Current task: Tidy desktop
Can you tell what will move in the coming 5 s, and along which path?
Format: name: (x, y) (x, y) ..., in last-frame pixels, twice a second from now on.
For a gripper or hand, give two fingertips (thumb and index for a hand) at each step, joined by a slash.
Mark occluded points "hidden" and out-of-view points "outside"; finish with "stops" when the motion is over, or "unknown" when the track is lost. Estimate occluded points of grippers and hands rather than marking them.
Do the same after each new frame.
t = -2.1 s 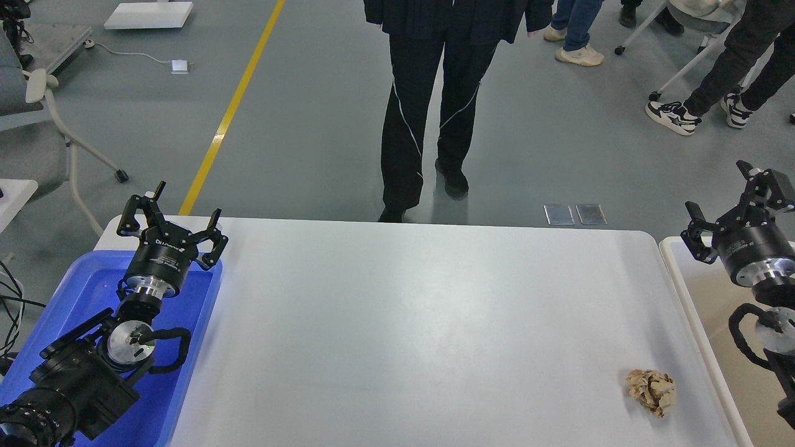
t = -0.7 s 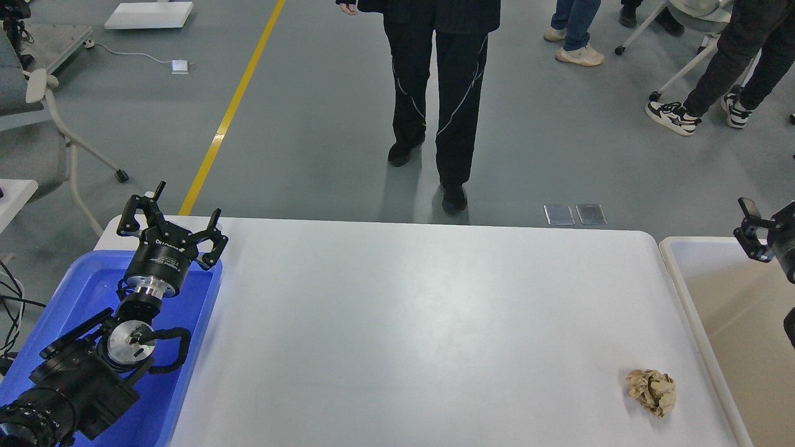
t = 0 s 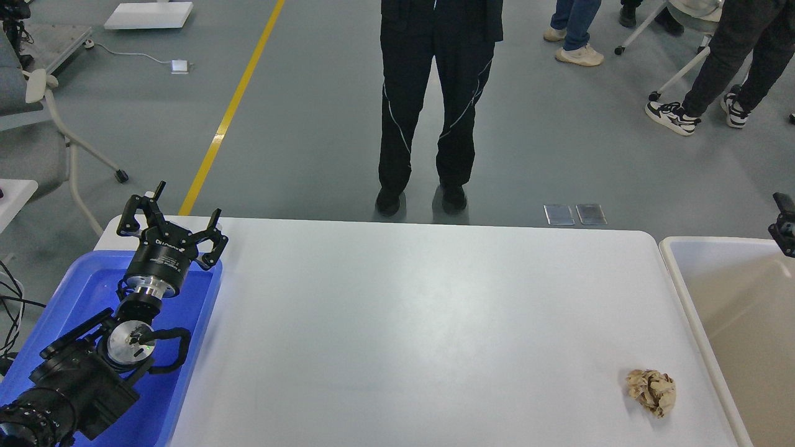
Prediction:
crumpled brown paper ball: (651, 391) (651, 391) (651, 391) (651, 391) (651, 391) (651, 391) (651, 391) (650, 392) (652, 392) (660, 392) (667, 390)
hand on the left: outside outside outside (390, 95)/(391, 102) (462, 118)/(462, 124) outside outside outside outside outside outside
hand on the right: outside outside outside (591, 100)/(602, 105) (601, 117)/(609, 119) outside outside outside outside outside outside
robot's right gripper: outside outside outside (730, 177)/(744, 216) (663, 254)/(705, 265) (639, 344)/(681, 338) (629, 370)/(670, 361) (619, 376)/(659, 367) (618, 378)/(658, 369) (630, 379)/(662, 372) (654, 387)/(654, 387)

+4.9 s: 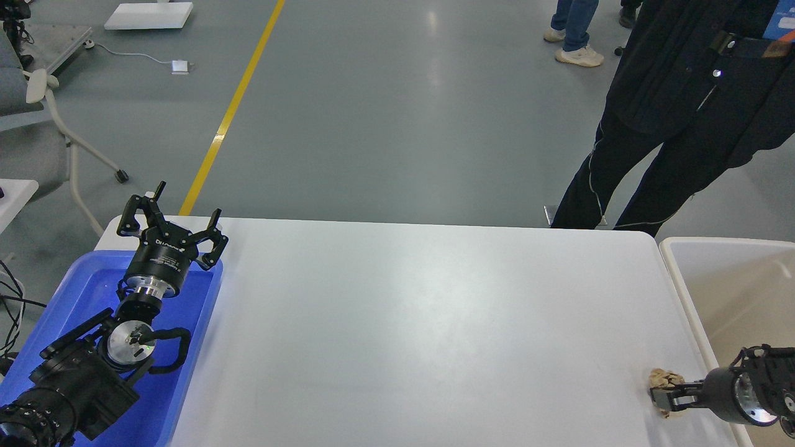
crumpled brown paper ball: (667, 391) (665, 377) (659, 302) (703, 180) (769, 151) hidden hidden (793, 325) hidden hidden hidden
robot's right gripper: (653, 385)/(653, 385) (649, 373)/(649, 373) (636, 286)/(636, 286) (688, 153)/(688, 153) (784, 137)/(784, 137) outside outside outside outside outside outside

